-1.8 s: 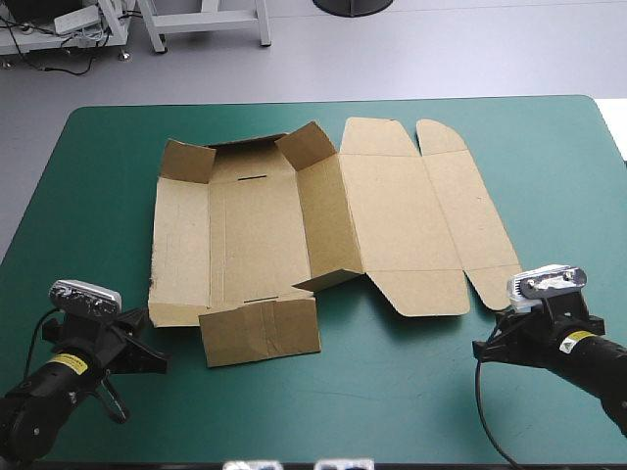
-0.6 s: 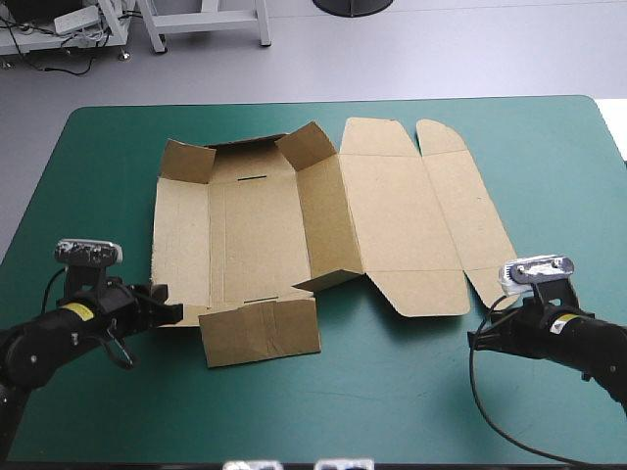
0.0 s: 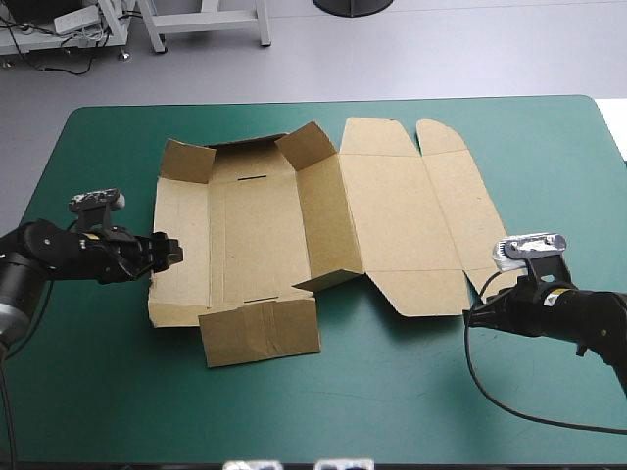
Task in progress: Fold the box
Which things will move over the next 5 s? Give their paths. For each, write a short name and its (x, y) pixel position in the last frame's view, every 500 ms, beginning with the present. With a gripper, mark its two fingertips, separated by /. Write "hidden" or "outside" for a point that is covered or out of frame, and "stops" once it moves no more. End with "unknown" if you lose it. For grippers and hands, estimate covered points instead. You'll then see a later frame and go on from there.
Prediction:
brown cardboard box: (323, 233) (323, 233) (324, 233) (324, 233) (325, 234) (326, 241) (342, 261) (338, 285) (331, 305) (305, 305) (299, 305)
left gripper: (170, 241)/(176, 246) (160, 262)/(133, 281) (177, 268)/(152, 285) (194, 274)/(172, 289) (188, 273)/(182, 278) (184, 245)/(179, 249) (190, 220)/(184, 221) (201, 209)/(196, 207) (212, 196)/(208, 193) (224, 176)/(221, 172) (230, 182)/(228, 177)
right gripper: (482, 304)/(486, 300) (482, 304)/(486, 300) (482, 303)/(486, 299) (482, 303)/(486, 299) (482, 303)/(486, 299) (482, 304)/(486, 300) (482, 306)/(486, 302) (482, 307)/(486, 303) (482, 308)/(485, 305) (479, 308)/(483, 305) (464, 255)/(468, 250)

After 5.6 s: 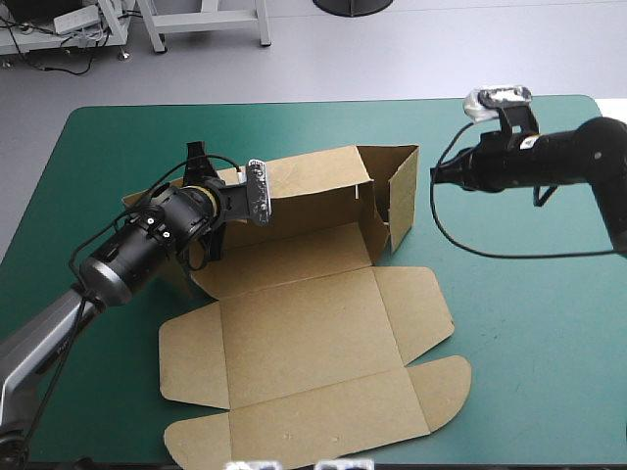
right gripper: (443, 170)/(445, 165) (409, 125)/(411, 120) (392, 132)/(394, 127) (382, 155)/(384, 150) (379, 167)/(381, 162) (377, 176)/(379, 171) (385, 180)/(387, 175) (375, 205)/(376, 200) (374, 216)/(374, 211) (372, 225)/(372, 220) (361, 230)/(361, 225)

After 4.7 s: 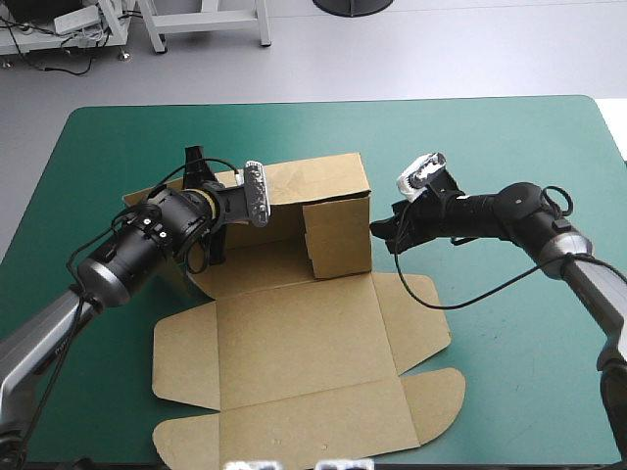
brown cardboard box: (290, 312) (290, 311) (294, 304) (298, 297) (298, 295) (296, 296) (293, 297) (291, 299) (294, 297) (311, 295) (345, 308)
left gripper: (234, 200)/(232, 194) (235, 198)/(233, 192) (235, 194)/(233, 188) (233, 192)/(231, 186) (235, 195)/(232, 186) (246, 210)/(239, 186) (257, 228)/(247, 192) (271, 257)/(260, 218) (269, 255)/(255, 222) (216, 194)/(202, 177) (106, 166)/(101, 162)
right gripper: (370, 230)/(370, 225) (355, 230)/(355, 225) (342, 219)/(344, 214) (339, 204)/(349, 198) (345, 206)/(362, 198) (346, 205)/(357, 198) (346, 204)/(353, 200) (344, 207)/(351, 202) (350, 203)/(356, 198) (367, 197)/(373, 193) (403, 192)/(409, 189)

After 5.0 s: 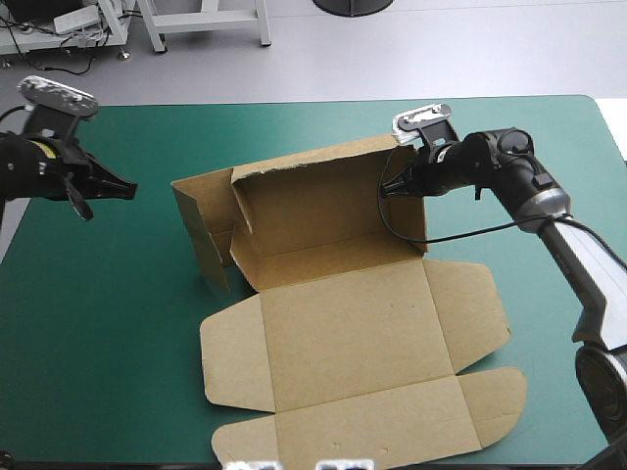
brown cardboard box: (344, 307) (374, 320) (374, 337) (376, 333) (376, 333) (376, 333) (376, 333) (376, 333) (379, 328) (415, 265) (418, 203)
left gripper: (106, 165)/(101, 162) (113, 180)/(110, 176) (121, 181)/(117, 176) (124, 179)/(121, 174) (126, 179)/(122, 174) (126, 179)/(122, 174) (128, 178)/(124, 174) (128, 179)/(124, 174) (128, 179)/(124, 174) (139, 177)/(135, 172) (187, 173)/(185, 171)
right gripper: (403, 192)/(409, 189) (421, 196)/(427, 193) (404, 223)/(409, 220) (393, 207)/(413, 203) (390, 201)/(411, 196) (395, 227)/(422, 215) (395, 235)/(423, 222) (396, 238)/(421, 226) (406, 227)/(417, 222) (469, 169)/(476, 166) (511, 130)/(518, 128)

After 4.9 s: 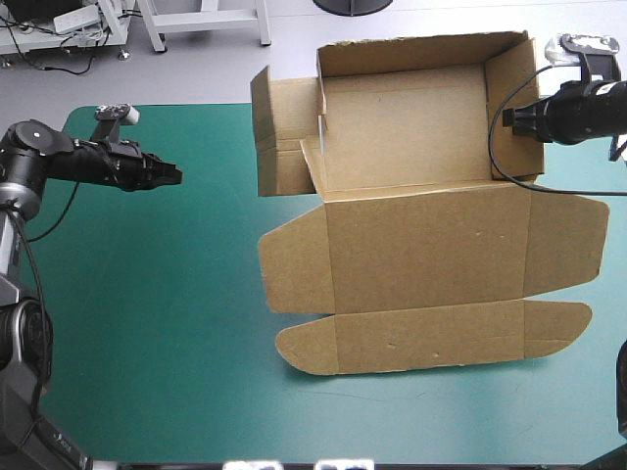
brown cardboard box: (421, 204) (394, 202) (395, 205) (399, 212) (402, 220) (394, 235) (392, 236) (381, 232) (352, 235) (340, 242) (341, 236)
left gripper: (181, 176)/(178, 172) (233, 152)/(232, 157) (269, 146)/(269, 151) (287, 141)/(287, 146) (293, 139)/(293, 144) (293, 140)/(293, 146) (292, 142)/(292, 150) (299, 162)/(296, 171) (279, 159)/(260, 171) (265, 150)/(243, 162) (252, 152)/(244, 155)
right gripper: (513, 131)/(520, 129) (495, 124)/(501, 123) (492, 127)/(499, 125) (486, 133)/(493, 131) (480, 137)/(487, 135) (468, 147)/(475, 145) (466, 149)/(473, 147) (456, 147)/(463, 145) (423, 148)/(430, 146) (409, 153)/(416, 151) (412, 152)/(419, 150)

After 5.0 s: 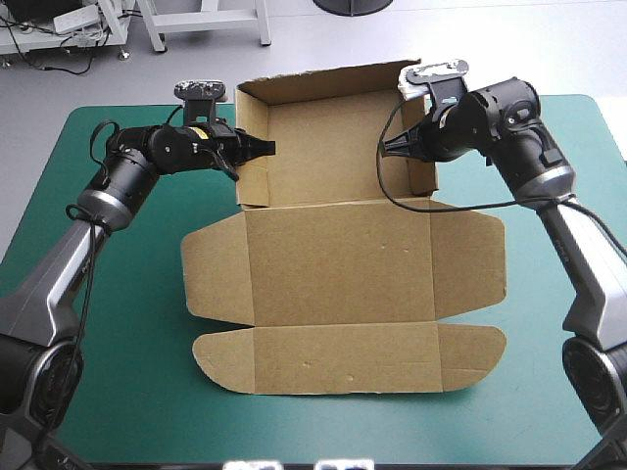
brown cardboard box: (342, 236) (323, 248) (300, 279) (315, 299) (315, 313) stops
left gripper: (253, 152)/(244, 155) (240, 158)/(233, 160) (216, 183)/(209, 184) (231, 202)/(224, 203) (240, 216)/(233, 217) (242, 216)/(234, 217) (245, 216)/(232, 217) (259, 215)/(226, 211) (264, 212)/(224, 206) (262, 194)/(232, 185) (248, 216)/(214, 200)
right gripper: (412, 152)/(419, 150) (396, 166)/(403, 164) (377, 192)/(384, 190) (386, 204)/(393, 202) (384, 218)/(391, 216) (386, 216)/(394, 214) (384, 218)/(397, 215) (373, 226)/(405, 220) (370, 212)/(408, 205) (391, 188)/(424, 177) (410, 214)/(433, 192)

